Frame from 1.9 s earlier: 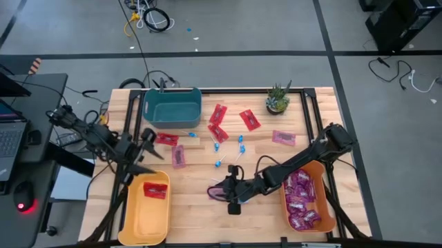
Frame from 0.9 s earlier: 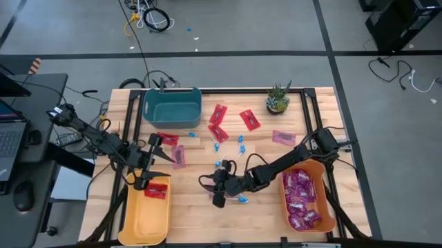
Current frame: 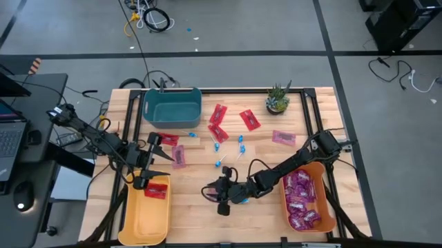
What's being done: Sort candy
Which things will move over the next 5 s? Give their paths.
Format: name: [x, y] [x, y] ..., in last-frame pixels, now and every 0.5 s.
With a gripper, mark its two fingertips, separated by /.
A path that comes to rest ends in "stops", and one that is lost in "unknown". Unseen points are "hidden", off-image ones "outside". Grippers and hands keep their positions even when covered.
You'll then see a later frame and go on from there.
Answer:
pink candy packet: [220, 192] [220, 192] [220, 192] [220, 192] [220, 191] [220, 190] [219, 190] [217, 190] [213, 190] [203, 187] [186, 180]
robot's left gripper: [174, 161]/[170, 174] [174, 161]/[170, 174] [175, 162]/[170, 175] [175, 162]/[171, 175] [175, 162]/[171, 175] [175, 162]/[171, 175] [174, 161]/[170, 174] [174, 161]/[169, 174] [173, 160]/[168, 173] [171, 159]/[166, 172] [165, 160]/[159, 173]
robot's right gripper: [207, 195]/[208, 187] [213, 199]/[213, 191] [218, 199]/[218, 191] [221, 200]/[221, 192] [222, 196]/[222, 189] [221, 192]/[221, 189] [220, 193]/[220, 191] [218, 193]/[218, 192] [215, 194]/[215, 193] [205, 189]/[205, 188] [188, 183]/[188, 182]

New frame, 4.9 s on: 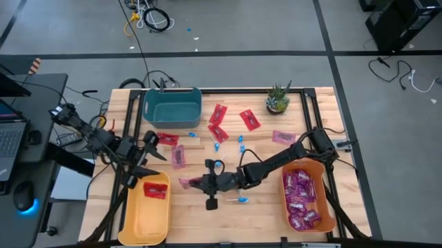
pink candy packet: [189, 183] [180, 174] [177, 172] [175, 174] [174, 169] [173, 169] [172, 167] [157, 172] [156, 176] [155, 181] [152, 188]
robot's left gripper: [166, 160]/[159, 173] [158, 149]/[151, 162] [152, 144]/[145, 157] [150, 143]/[143, 156] stops
robot's right gripper: [191, 185]/[191, 184] [182, 177]/[182, 176] [178, 174]/[178, 174] [177, 176]/[177, 175] [175, 172]/[175, 171] [173, 174]/[173, 173] [172, 169]/[172, 169] [159, 174]/[159, 173] [152, 179]/[152, 179] [154, 185]/[154, 184] [155, 185]/[155, 182]

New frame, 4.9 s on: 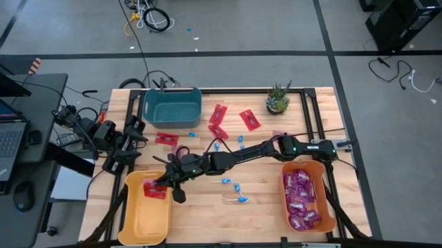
pink candy packet: [153, 185] [146, 202] stops
robot's right gripper: [155, 186]/[155, 184] [155, 185]/[155, 181] [160, 184]/[159, 179] [180, 168]/[179, 164] [181, 159]/[181, 155] [181, 163]/[181, 158] [180, 160]/[180, 155] [177, 156]/[178, 151] [176, 157]/[177, 151] [179, 164]/[180, 157] [182, 167]/[183, 158]

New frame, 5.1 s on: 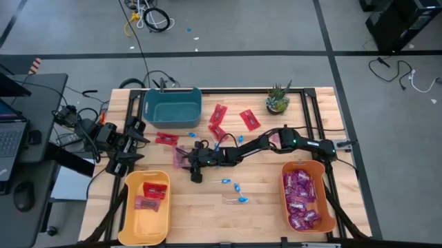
pink candy packet: [179, 157] [180, 155] [181, 153] [182, 151] [182, 151] [181, 160] [184, 167] [189, 172] [191, 176] stops
robot's right gripper: [182, 167]/[184, 158] [183, 163]/[184, 159] [183, 161]/[183, 161] [182, 159]/[182, 159] [181, 152]/[181, 152] [181, 161]/[181, 161] [191, 179]/[191, 179] [189, 174]/[189, 174] [187, 176]/[189, 170] [188, 176]/[193, 168] [189, 176]/[193, 168]

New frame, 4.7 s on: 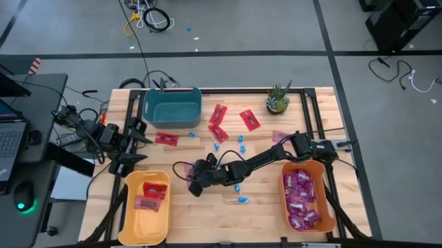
pink candy packet: [191, 176] [192, 175] [193, 174] [193, 171] [193, 168] [193, 167] [194, 167] [193, 168] [192, 170] [190, 170] [178, 169]
robot's right gripper: [188, 176]/[193, 168] [187, 180]/[191, 171] [188, 179]/[192, 170] [194, 178]/[196, 169] [193, 173]/[193, 165] [190, 175]/[194, 166] [192, 175]/[197, 167] [196, 174]/[198, 170] [194, 175]/[195, 173] [192, 174]/[192, 172] [181, 173]/[182, 171]

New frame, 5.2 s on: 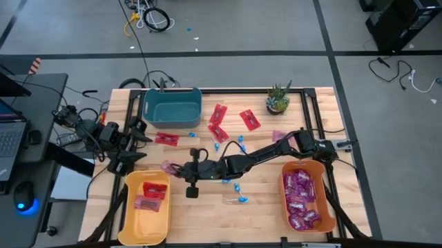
pink candy packet: [171, 169] [161, 174] [159, 175] [161, 174] [163, 176] [163, 179] [162, 182] [158, 182] [154, 183] [151, 184] [154, 189]
robot's left gripper: [152, 141]/[146, 154] [145, 135]/[138, 148] [143, 133]/[136, 146] [143, 133]/[137, 147] [145, 135]/[138, 148] [146, 136]/[140, 149] stops
robot's right gripper: [174, 174]/[174, 172] [166, 179]/[166, 176] [165, 182]/[165, 180] [167, 176]/[167, 174] [169, 182]/[169, 180] [170, 186]/[170, 184] [167, 185]/[167, 182] [167, 184]/[167, 182] [156, 185]/[156, 183] [157, 188]/[157, 185] [158, 188]/[157, 182]

